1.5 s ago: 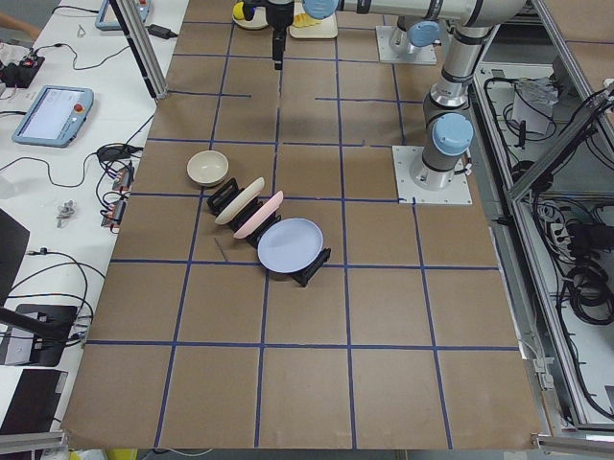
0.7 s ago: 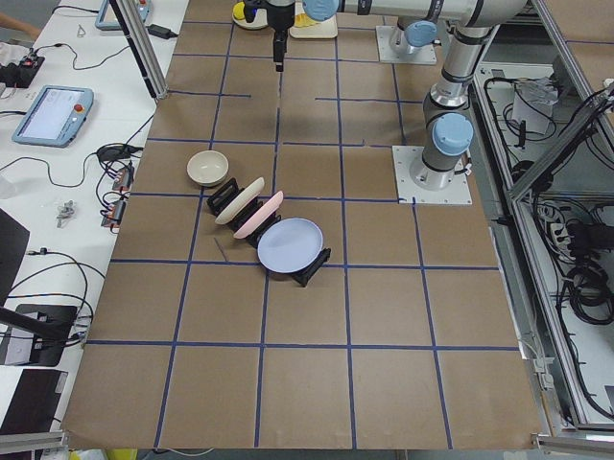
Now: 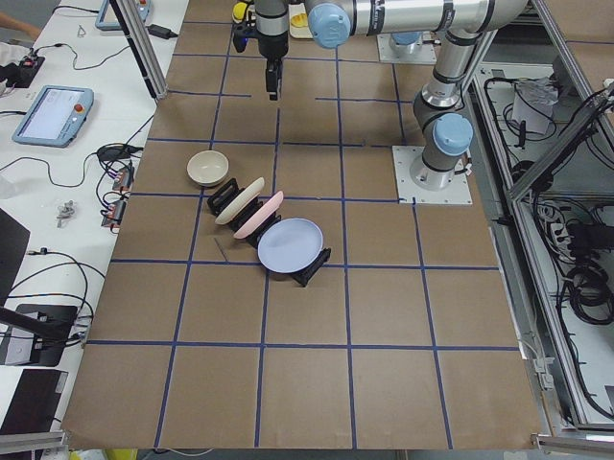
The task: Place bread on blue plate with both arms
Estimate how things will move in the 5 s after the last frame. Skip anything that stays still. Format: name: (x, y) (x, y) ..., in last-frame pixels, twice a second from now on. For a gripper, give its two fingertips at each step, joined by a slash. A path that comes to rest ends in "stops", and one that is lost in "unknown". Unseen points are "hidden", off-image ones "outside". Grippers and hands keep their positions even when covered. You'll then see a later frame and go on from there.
blue plate: (290, 245) (290, 245) (290, 245) (290, 245) (290, 245) (290, 245) (291, 244) (296, 237) (300, 218) (302, 178) (305, 138)
robot's left gripper: (274, 103)/(277, 83) (277, 157)/(283, 132) (287, 217)/(294, 187) (281, 267)/(288, 235) (273, 283)/(281, 254) (271, 278)/(278, 253) (276, 268)/(277, 264) (280, 262)/(280, 260) (292, 244)/(293, 242) (294, 203)/(295, 202) (286, 153)/(286, 152)
robot's right gripper: outside (312, 10)/outside (310, 22)/(302, 12) (310, 22)/(302, 13) (312, 17)/(310, 14) (310, 4)/(309, 3) outside outside stops

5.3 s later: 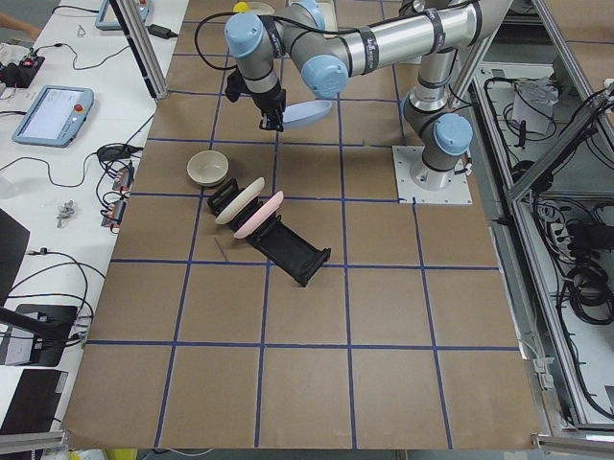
blue plate: (306, 113) (296, 89) (289, 77) (284, 77) (280, 84) (277, 92) stops
yellow ridged bread: hidden hidden hidden hidden hidden (302, 14) (287, 45) (272, 76) (272, 85) stops
robot's left gripper: (281, 130)/(281, 129) (274, 102)/(275, 101) (271, 91)/(272, 89) (268, 91)/(269, 89) (265, 96)/(265, 94) (254, 97)/(258, 83) (259, 92)/(263, 73) (278, 76)/(283, 58) (284, 79)/(286, 60) stops
robot's right gripper: outside outside outside outside outside (307, 12)/(307, 11) (285, 51)/(285, 50) (274, 80)/(274, 78) (272, 87)/(274, 78) (272, 60)/(272, 47) outside

